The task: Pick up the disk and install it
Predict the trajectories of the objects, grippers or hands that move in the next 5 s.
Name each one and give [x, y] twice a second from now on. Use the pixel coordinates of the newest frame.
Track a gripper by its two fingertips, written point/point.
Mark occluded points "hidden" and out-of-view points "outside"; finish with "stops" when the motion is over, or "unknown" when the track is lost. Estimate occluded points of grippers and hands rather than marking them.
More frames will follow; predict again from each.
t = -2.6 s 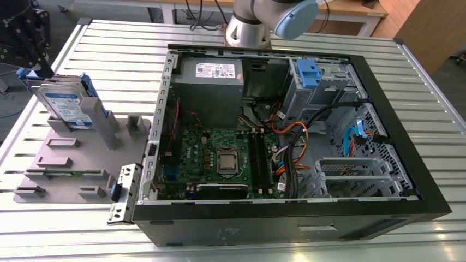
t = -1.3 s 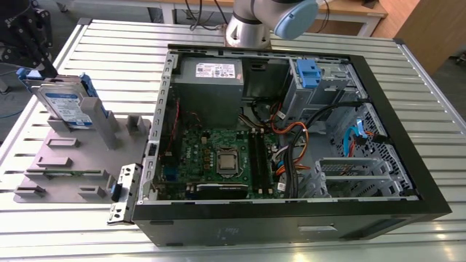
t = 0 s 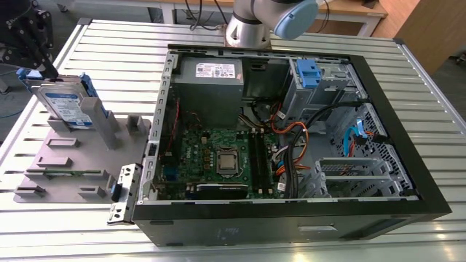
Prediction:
black robot gripper: [53, 77]/[57, 74] [53, 77]/[57, 74] [53, 77]/[57, 74] [51, 80]/[58, 71] [48, 82]/[60, 68] [45, 85]/[61, 65] [45, 85]/[61, 65] [47, 87]/[62, 67] [49, 90]/[63, 69] [51, 92]/[65, 72] [52, 93]/[65, 73]

